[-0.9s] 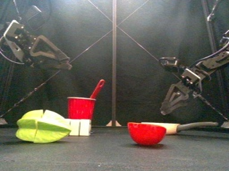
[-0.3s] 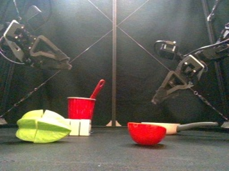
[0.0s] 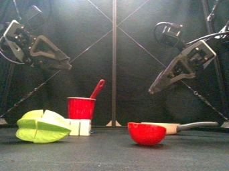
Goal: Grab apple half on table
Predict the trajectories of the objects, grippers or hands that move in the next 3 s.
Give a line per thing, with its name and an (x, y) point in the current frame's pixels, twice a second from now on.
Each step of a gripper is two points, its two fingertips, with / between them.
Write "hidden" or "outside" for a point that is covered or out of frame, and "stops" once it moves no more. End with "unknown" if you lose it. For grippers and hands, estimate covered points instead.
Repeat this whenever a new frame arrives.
robot's right gripper: (161, 79)/(153, 86) (170, 65)/(148, 76) (165, 96)/(138, 98) (165, 112)/(137, 111) (163, 123)/(136, 119) stops

